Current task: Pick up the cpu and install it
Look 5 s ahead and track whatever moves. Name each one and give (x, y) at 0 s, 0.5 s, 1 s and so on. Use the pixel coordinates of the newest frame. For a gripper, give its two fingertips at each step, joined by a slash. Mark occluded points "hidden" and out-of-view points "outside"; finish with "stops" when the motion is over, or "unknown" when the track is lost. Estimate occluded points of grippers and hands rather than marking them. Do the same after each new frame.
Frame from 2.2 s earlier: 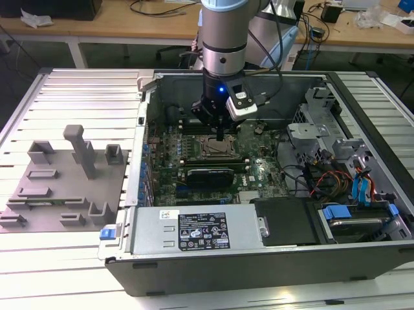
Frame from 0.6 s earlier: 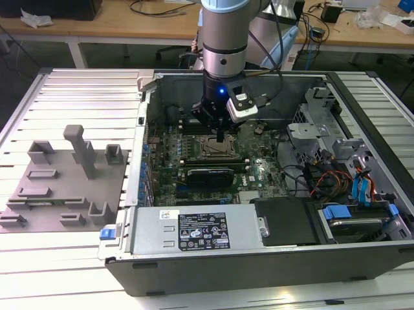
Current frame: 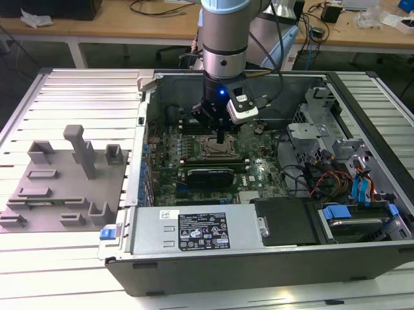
gripper: (220, 142)/(220, 142) (220, 142)/(220, 142) (220, 142)/(220, 142) (220, 142)/(220, 142) (220, 142)/(220, 142) (220, 142)/(220, 142) (220, 142)/(220, 142) (221, 143)/(220, 143) (222, 145)/(222, 145) (223, 147)/(223, 147) (224, 150)/(224, 150)

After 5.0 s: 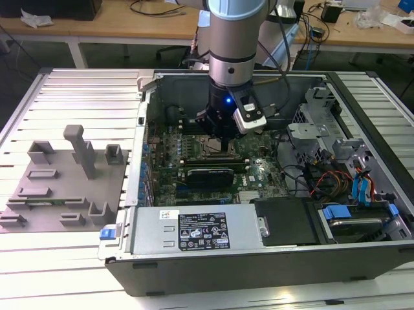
gripper: (224, 150)/(224, 150) (224, 151)/(224, 151) (224, 151)/(224, 151) (224, 151)/(224, 151) (223, 152)/(222, 152) (219, 153)/(219, 153) (217, 155)/(217, 155) (213, 156)/(213, 156) (210, 158)/(209, 158) stops

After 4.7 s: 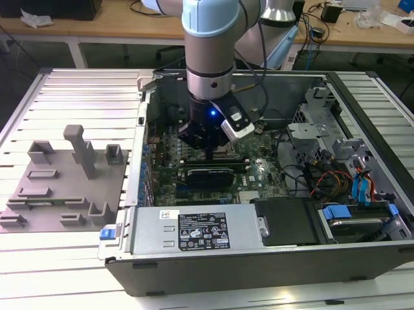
gripper: (209, 158)/(209, 158) (206, 158)/(206, 158) (205, 157)/(205, 157) (205, 156)/(205, 156) (206, 158)/(205, 158) (203, 157)/(203, 157) (201, 157)/(201, 157) (199, 157)/(199, 157) (199, 157)/(198, 157) (199, 155)/(198, 155) (199, 149)/(199, 149)

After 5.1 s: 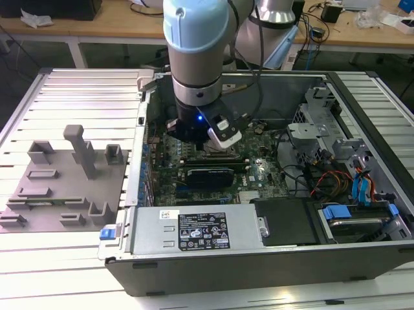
gripper: (200, 147)/(199, 147) (200, 141)/(200, 141) (204, 140)/(203, 140) (209, 140)/(209, 140) (214, 144)/(213, 144) (213, 146)/(213, 146) (212, 150)/(211, 150) (208, 152)/(208, 152) (205, 155)/(205, 155) (204, 157)/(204, 157) (201, 158)/(201, 158)

